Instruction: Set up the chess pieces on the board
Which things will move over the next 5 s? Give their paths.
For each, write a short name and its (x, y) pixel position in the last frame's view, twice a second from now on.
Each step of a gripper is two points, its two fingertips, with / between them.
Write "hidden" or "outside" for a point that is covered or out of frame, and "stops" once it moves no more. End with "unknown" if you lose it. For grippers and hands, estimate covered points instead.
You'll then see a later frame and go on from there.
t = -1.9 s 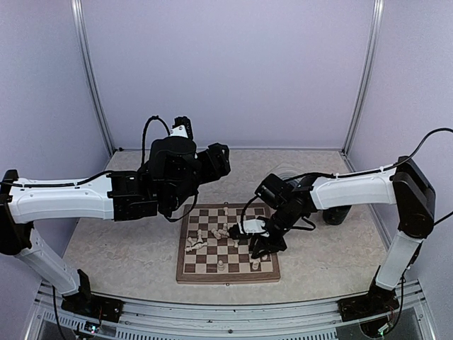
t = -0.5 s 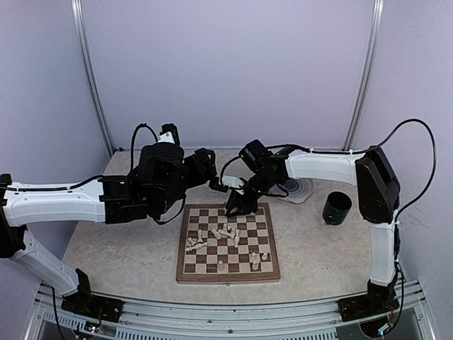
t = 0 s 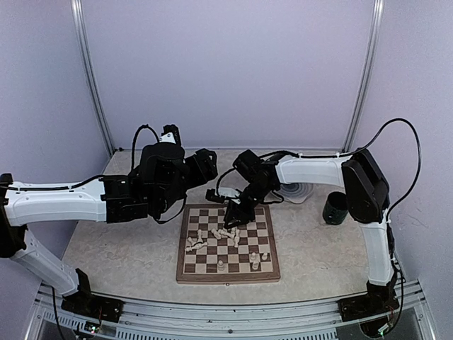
white pawn: (225, 227) (225, 227) (225, 223) (232, 232) (239, 250) (241, 254) stops
robot's left gripper: (190, 164)/(214, 154) (191, 164)/(215, 155) (191, 165)/(215, 155) (191, 165)/(215, 155) (192, 166)/(216, 156) (192, 166)/(216, 156) (192, 166)/(216, 156) (192, 166)/(216, 156) (190, 169)/(215, 160) (181, 198)/(204, 196) (173, 195)/(195, 191)
robot's right gripper: (226, 228)/(226, 221) (223, 227)/(224, 224) (221, 219)/(222, 217) (231, 225)/(231, 223) (239, 250)/(238, 247) (239, 254)/(238, 250) (241, 258)/(240, 255) (242, 259)/(240, 253) (242, 259)/(239, 250) (241, 228)/(240, 219) (232, 228)/(232, 220)

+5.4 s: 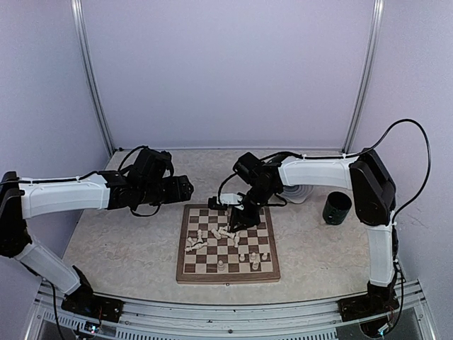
white pawn: (232, 230) (231, 225) (230, 231) (232, 254) (233, 255) (234, 256) (233, 256) (233, 256) hidden (233, 256) (233, 256)
white pawn: (226, 229) (224, 224) (217, 220) (202, 216) (199, 217) (203, 215) stops
robot's left gripper: (170, 193)/(192, 188) (171, 193)/(193, 189) (169, 189)/(191, 185) (163, 183)/(184, 177) (161, 181)/(183, 175) (161, 181)/(182, 175) (162, 182)/(183, 176) (163, 183)/(184, 178) (167, 187)/(188, 182) (192, 207)/(211, 210) (195, 213)/(212, 214)
robot's right gripper: (232, 231)/(232, 226) (231, 227)/(231, 224) (232, 221)/(232, 218) (231, 251)/(230, 249) (232, 254)/(232, 251) (233, 255)/(231, 251) (232, 256)/(231, 252) (232, 258)/(230, 252) (233, 259)/(230, 248) (248, 213)/(248, 204) (240, 215)/(242, 205)

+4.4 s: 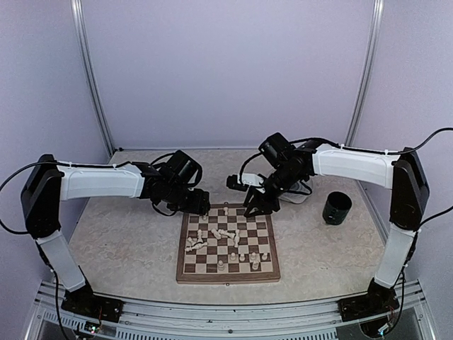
white pawn: (205, 215) (205, 215) hidden hidden hidden hidden (218, 198) hidden hidden hidden hidden
robot's left gripper: (189, 205)/(208, 207) (194, 211)/(213, 212) (198, 219)/(208, 219) (201, 216)/(209, 216) (201, 217)/(207, 218) (201, 215)/(204, 215) (218, 201)/(220, 201) (230, 211)/(231, 210) (232, 211)/(233, 210) (234, 215)/(235, 215) (224, 212)/(230, 211)
robot's right gripper: (245, 217)/(245, 206) (241, 214)/(243, 205) (240, 215)/(241, 206) (241, 217)/(243, 207) (242, 218)/(244, 208) (243, 211)/(244, 201) (242, 196)/(240, 181) (232, 214)/(226, 198) (237, 217)/(233, 208) (236, 218)/(233, 210) (241, 217)/(240, 212)

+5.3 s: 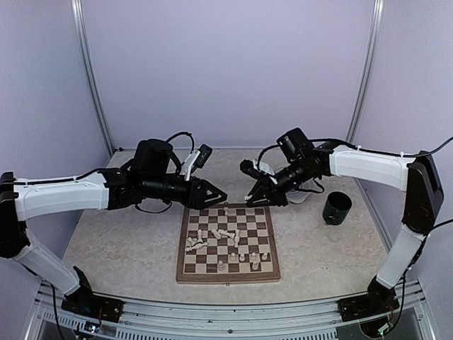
white pawn: (248, 198) (246, 192) hidden hidden (247, 191) hidden hidden hidden (222, 258) stops
robot's left gripper: (218, 194)/(226, 197) (237, 179)/(246, 185) (244, 184)/(251, 189) (251, 187)/(253, 189) (240, 192)/(242, 194) (228, 237)/(230, 239) (223, 253)/(225, 255) (222, 254)/(224, 256) (222, 255)/(223, 257) (223, 256)/(224, 258) (219, 254)/(223, 261)
robot's right gripper: (247, 205)/(247, 202) (245, 200)/(244, 198) (248, 197)/(247, 195) (249, 197)/(247, 195) (274, 193)/(272, 183) (288, 194)/(289, 185) stops

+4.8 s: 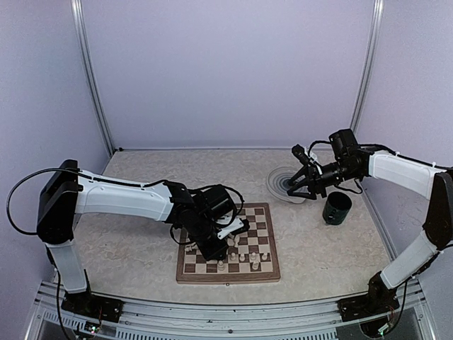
white pawn: hidden hidden (226, 210) (226, 210) hidden hidden hidden hidden hidden hidden (241, 215)
robot's left gripper: (221, 255)/(224, 259) (217, 252)/(222, 259) (204, 214)/(212, 223) (209, 192)/(220, 196) (216, 203)/(226, 204) (219, 213)/(227, 214) (224, 211)/(230, 211) (224, 211)/(229, 212) (221, 213)/(226, 214) (221, 221)/(223, 222) (238, 218)/(239, 218)
robot's right gripper: (289, 193)/(289, 184) (289, 193)/(289, 184) (279, 193)/(279, 183) (250, 197)/(251, 189) (251, 201)/(252, 193) (255, 202)/(257, 194) (256, 204)/(258, 196) (257, 205)/(259, 196) (257, 203)/(259, 195) (256, 204)/(257, 195) (258, 218)/(255, 203)

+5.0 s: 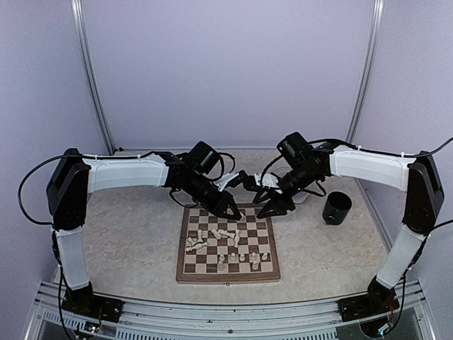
white pawn: (241, 215) (247, 221) hidden hidden hidden (255, 198) hidden hidden hidden hidden hidden
robot's left gripper: (238, 218)/(239, 218) (244, 223)/(245, 223) (246, 224)/(247, 224) (247, 223)/(248, 223) (237, 220)/(241, 220) (244, 184)/(252, 189) (253, 187)/(259, 192) (256, 188)/(258, 189) (232, 207)/(234, 209) (216, 245)/(217, 247) (213, 256)/(215, 258)
robot's right gripper: (258, 218)/(255, 203) (252, 227)/(247, 212) (249, 228)/(245, 217) (250, 226)/(247, 219) (251, 223)/(250, 218) (256, 204)/(255, 201) (257, 197)/(256, 194) (257, 198)/(256, 193) (269, 201)/(268, 192) stops

